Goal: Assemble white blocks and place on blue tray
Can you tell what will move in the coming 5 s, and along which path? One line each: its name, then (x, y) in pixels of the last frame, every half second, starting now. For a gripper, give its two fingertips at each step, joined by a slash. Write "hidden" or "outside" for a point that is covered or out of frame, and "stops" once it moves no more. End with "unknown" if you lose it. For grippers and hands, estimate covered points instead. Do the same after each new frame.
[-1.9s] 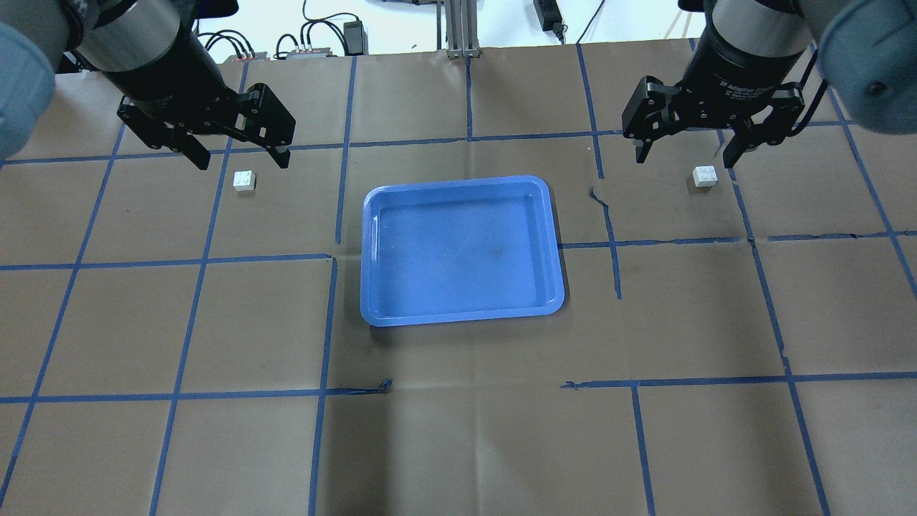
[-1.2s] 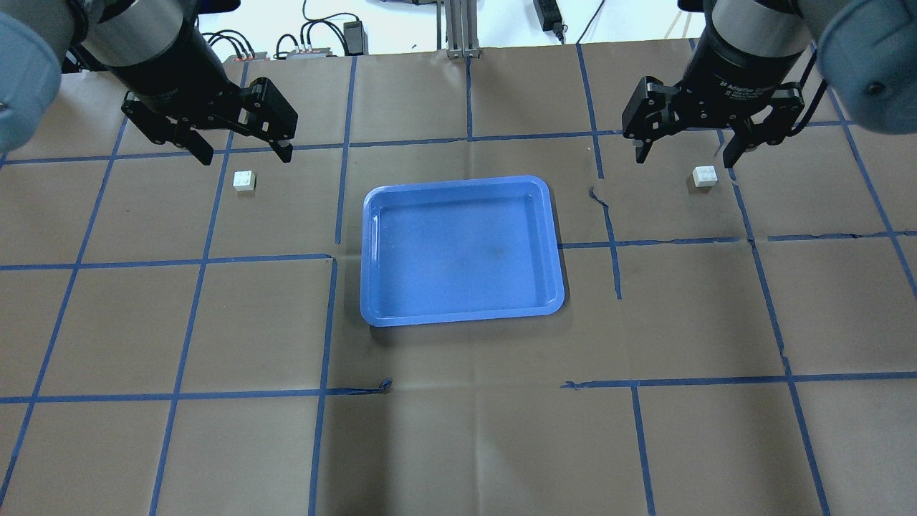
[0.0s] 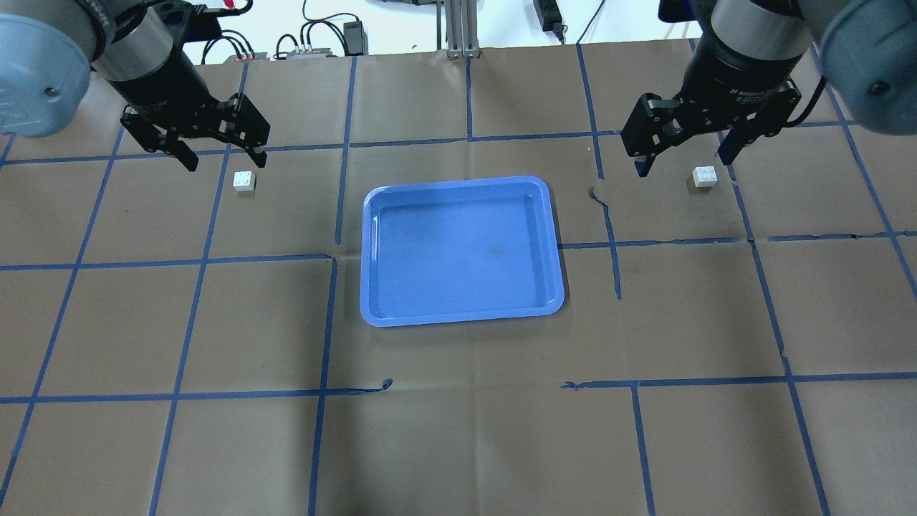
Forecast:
white block: (245, 182) (245, 182) (245, 182) (245, 182) (245, 182) (246, 183) (246, 185) (262, 191) (278, 196) hidden hidden
robot's left gripper: (200, 165)/(262, 161) (204, 155)/(257, 151) (217, 162)/(263, 160) (220, 175)/(264, 174) (227, 177)/(267, 176) (239, 178)/(258, 178) (243, 180)/(259, 179) (265, 190)/(279, 196) (313, 186)/(316, 201) (387, 196)/(384, 212) (435, 231)/(433, 248)
robot's right gripper: (643, 171)/(718, 160) (654, 180)/(708, 141) (702, 167)/(719, 114) (770, 128)/(763, 76) (794, 104)/(775, 57) (773, 130)/(753, 86) (743, 159)/(727, 117) (723, 175)/(712, 135) (716, 190)/(705, 151) (712, 197)/(702, 159) (708, 194)/(700, 163)

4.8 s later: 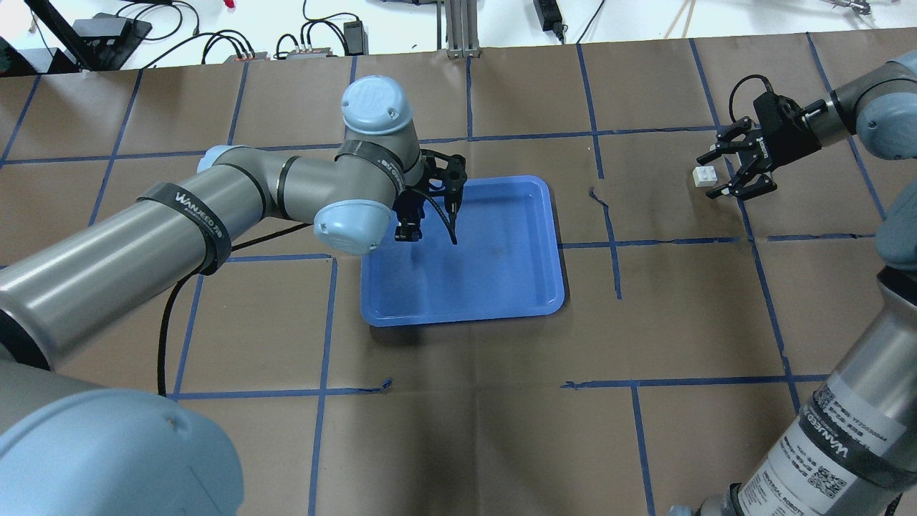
white block: (705, 176) (705, 176) (706, 172) (714, 159) (714, 150) (687, 158) (639, 172) (587, 187) (535, 207) (488, 225) (479, 237)
robot's left gripper: (417, 216)/(414, 233) (449, 243)/(448, 261) (458, 251)/(457, 269) (458, 250)/(459, 276) (457, 234)/(461, 270) (451, 194)/(459, 233) (416, 153)/(438, 191) (350, 136)/(384, 169) (262, 131)/(324, 156) (234, 137)/(305, 145) (219, 145)/(295, 140)
robot's right gripper: (710, 195)/(701, 161) (707, 190)/(700, 166) (707, 180)/(703, 165) (713, 169)/(710, 153) (719, 155)/(715, 139) (692, 166)/(687, 149) (641, 183)/(636, 166) (578, 199)/(574, 182) (518, 218)/(517, 201) (483, 235)/(484, 218) (477, 246)/(478, 229)

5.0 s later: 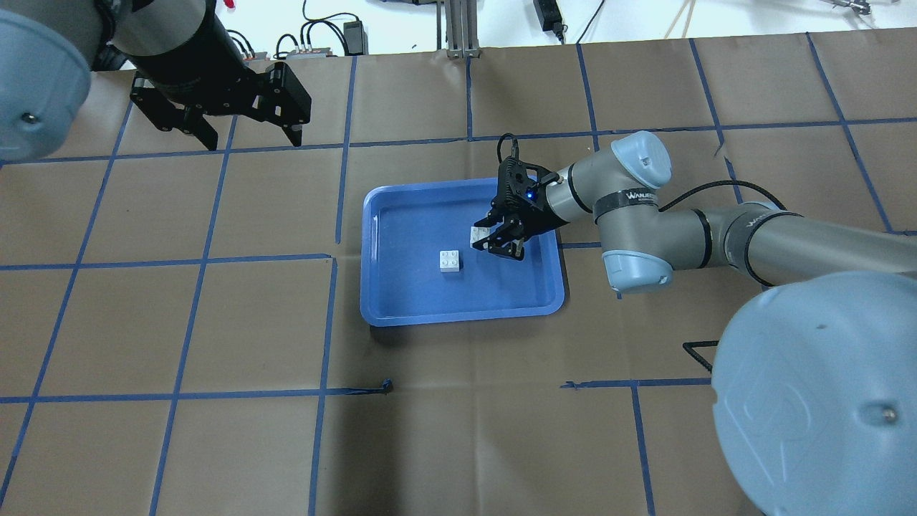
white block: (480, 236) (473, 245) (472, 250) (471, 253) (468, 257) stops
robot's left gripper: (220, 144)/(296, 139) (212, 145)/(289, 139) (196, 137)/(272, 128) (191, 135)/(267, 124) stops
robot's right gripper: (477, 246)/(478, 229) (470, 254)/(471, 237) (470, 261)/(471, 244) (469, 262)/(470, 245) (467, 264)/(468, 247) (465, 266)/(466, 249) (466, 269)/(466, 251) (465, 269)/(466, 252) (465, 271)/(466, 251) (465, 272)/(466, 249) (468, 273)/(471, 230)

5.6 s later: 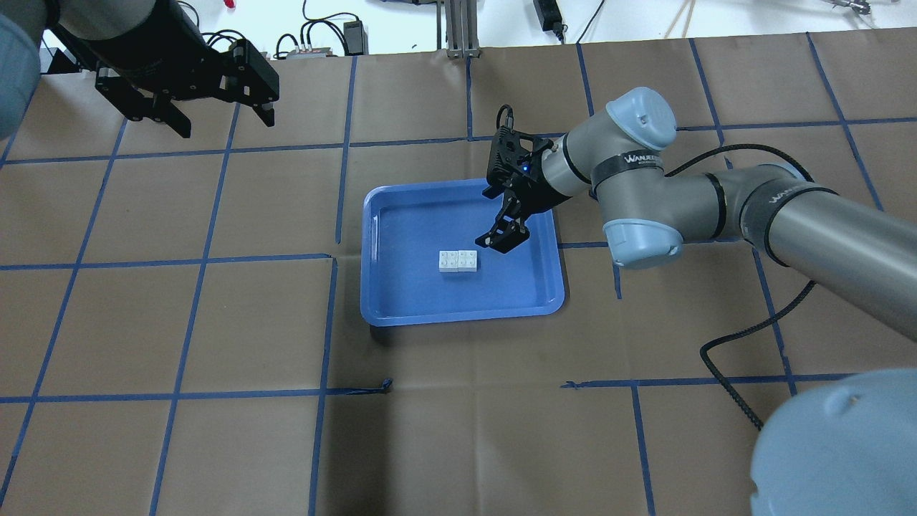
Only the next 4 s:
robot's right gripper: (481, 242)/(489, 198) (526, 222)/(547, 181) (580, 205)/(621, 173) (640, 163)/(704, 145) (703, 125)/(785, 116) (710, 125)/(798, 124) (664, 130)/(750, 134) (656, 143)/(740, 148) (655, 146)/(739, 150)

